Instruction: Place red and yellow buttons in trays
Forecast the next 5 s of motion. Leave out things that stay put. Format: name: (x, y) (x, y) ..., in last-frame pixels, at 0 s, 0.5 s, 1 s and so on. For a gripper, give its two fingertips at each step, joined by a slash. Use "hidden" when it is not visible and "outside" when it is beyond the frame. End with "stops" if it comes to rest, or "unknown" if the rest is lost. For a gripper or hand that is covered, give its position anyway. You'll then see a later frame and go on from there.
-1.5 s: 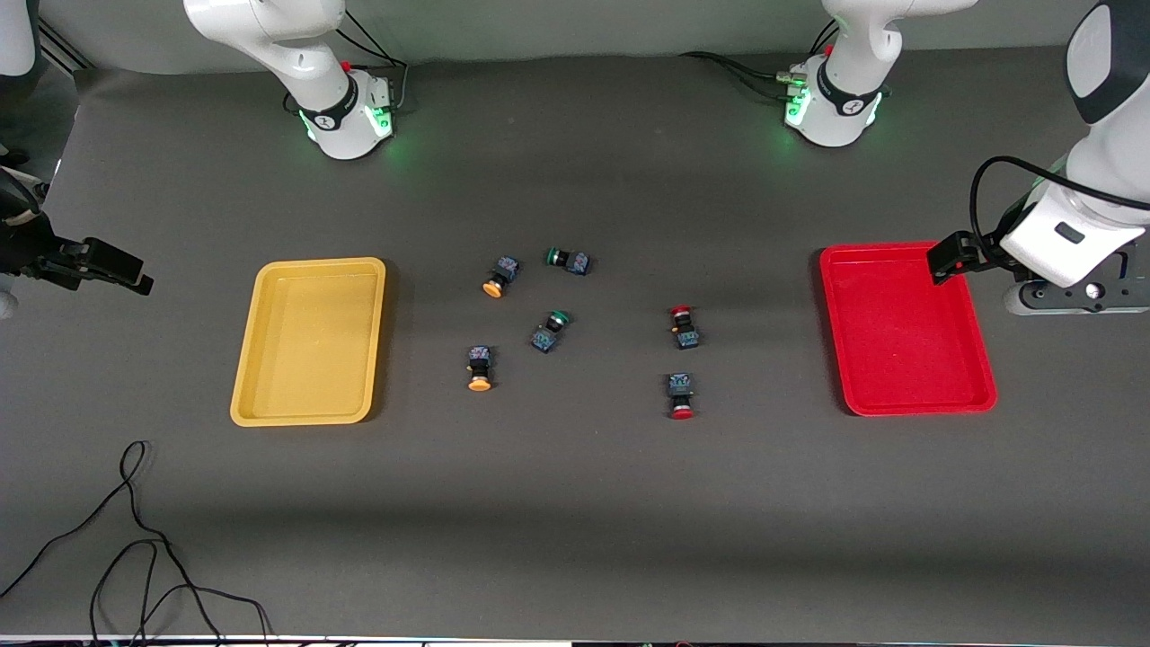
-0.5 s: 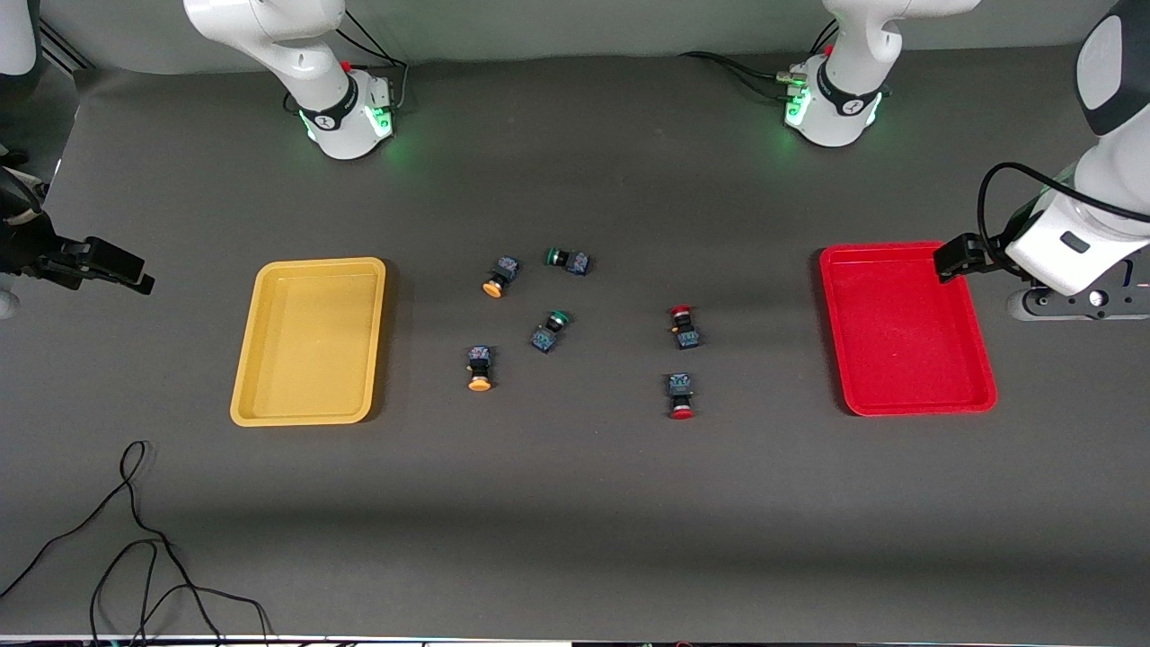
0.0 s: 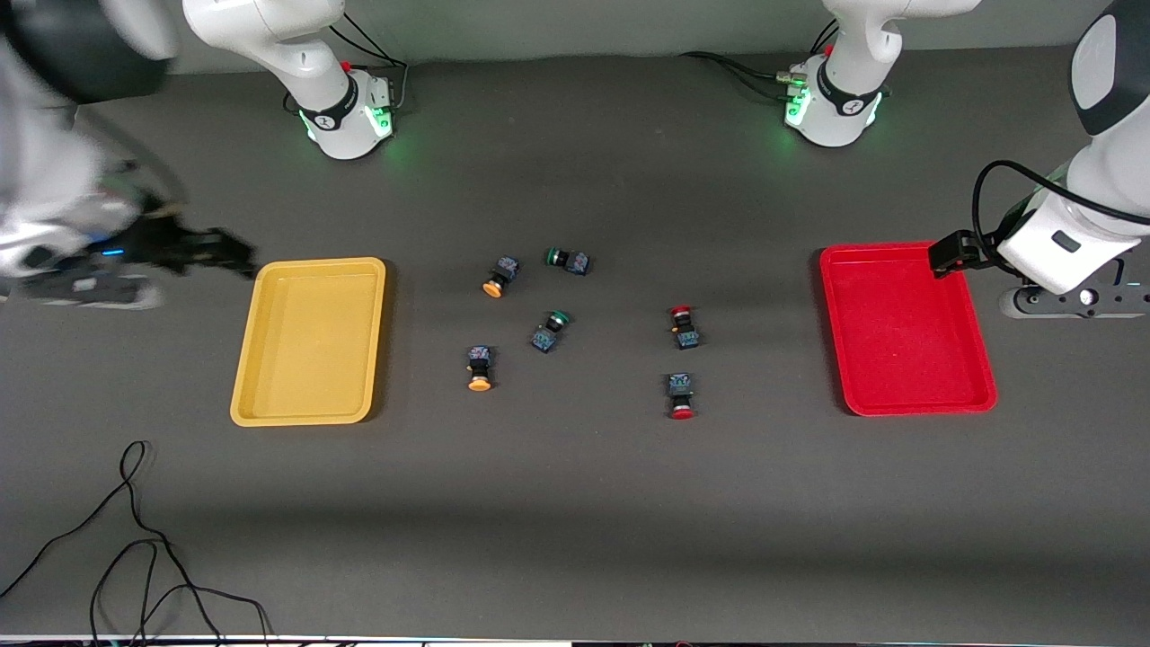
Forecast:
yellow push button: (500, 277) (500, 277) (500, 277) (500, 277) (500, 277) (487, 276) (445, 280) (360, 312) (275, 343) (283, 349) hidden
red push button: (685, 325) (685, 325) (685, 325) (685, 325) (685, 325) (701, 320) (751, 310) (839, 314) (927, 318) (894, 304) (876, 305)
robot's left gripper: (938, 273)/(1013, 271) (836, 292)/(901, 289) (717, 336)/(767, 323) (666, 344)/(709, 326) (668, 337)/(691, 327) (677, 335)/(695, 327) (759, 314)/(782, 306) (921, 300)/(948, 296) (914, 321)/(936, 319) (882, 310)/(902, 308) (860, 303)/(896, 296)
robot's right gripper: (189, 271)/(253, 274) (418, 223)/(469, 240) (453, 219)/(496, 240) (469, 264)/(505, 284) (477, 277)/(505, 293) (489, 280)/(503, 288) (414, 289)/(432, 294) (272, 330)/(290, 328) (273, 358)/(288, 354) (262, 370)/(305, 360) (329, 353)/(380, 350)

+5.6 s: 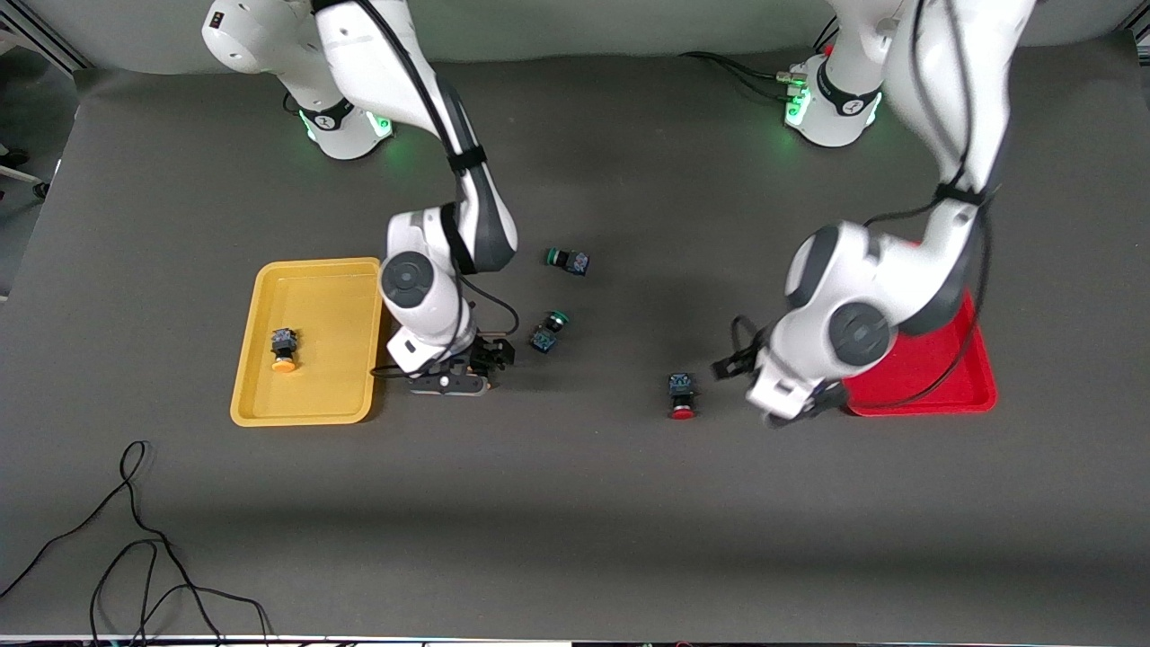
yellow push button: (480, 368) (480, 368) (460, 366) (408, 358) (356, 351) (329, 347) stops
red push button: (679, 395) hidden hidden hidden hidden (916, 353) (922, 345) stops
robot's left gripper: (721, 369)/(769, 351) (660, 397)/(704, 381) (656, 397)/(682, 388) (693, 407)/(714, 400) (836, 368)/(861, 365) (906, 345)/(929, 345) (909, 335)/(947, 337) (913, 336)/(964, 339) (912, 341)/(963, 344) (933, 347)/(991, 351) (966, 308)/(1037, 311)
robot's right gripper: (453, 364)/(500, 366) (458, 379)/(491, 380) (469, 378)/(485, 378) (412, 359)/(430, 358) (303, 362)/(320, 358) (328, 361)/(347, 357) (306, 368)/(352, 359) (275, 348)/(330, 337) (240, 323)/(304, 319) (199, 306)/(262, 304) (151, 281)/(213, 280)

